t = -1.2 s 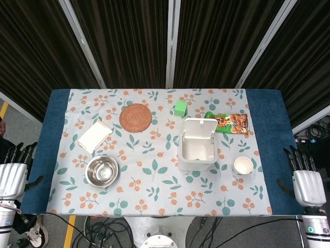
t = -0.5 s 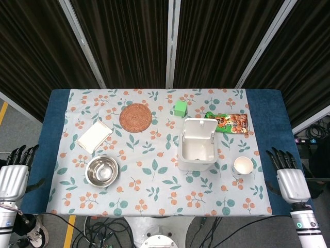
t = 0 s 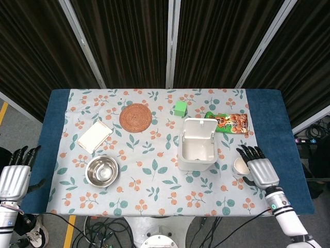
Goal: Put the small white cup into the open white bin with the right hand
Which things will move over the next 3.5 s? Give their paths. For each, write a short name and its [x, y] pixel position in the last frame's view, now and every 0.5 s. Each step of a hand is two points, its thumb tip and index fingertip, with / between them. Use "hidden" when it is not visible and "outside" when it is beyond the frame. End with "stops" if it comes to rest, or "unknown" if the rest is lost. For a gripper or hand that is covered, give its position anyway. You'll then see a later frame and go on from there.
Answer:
small white cup: [242, 166] [242, 166] [241, 158] [228, 148] [206, 145] [201, 148] stops
right robot hand: [243, 177]/[237, 149] [238, 175]/[230, 150] [238, 166]/[232, 148] [225, 156]/[219, 136] [210, 154]/[202, 127] [240, 165]/[237, 130] [278, 176]/[283, 142] [280, 179]/[287, 146]

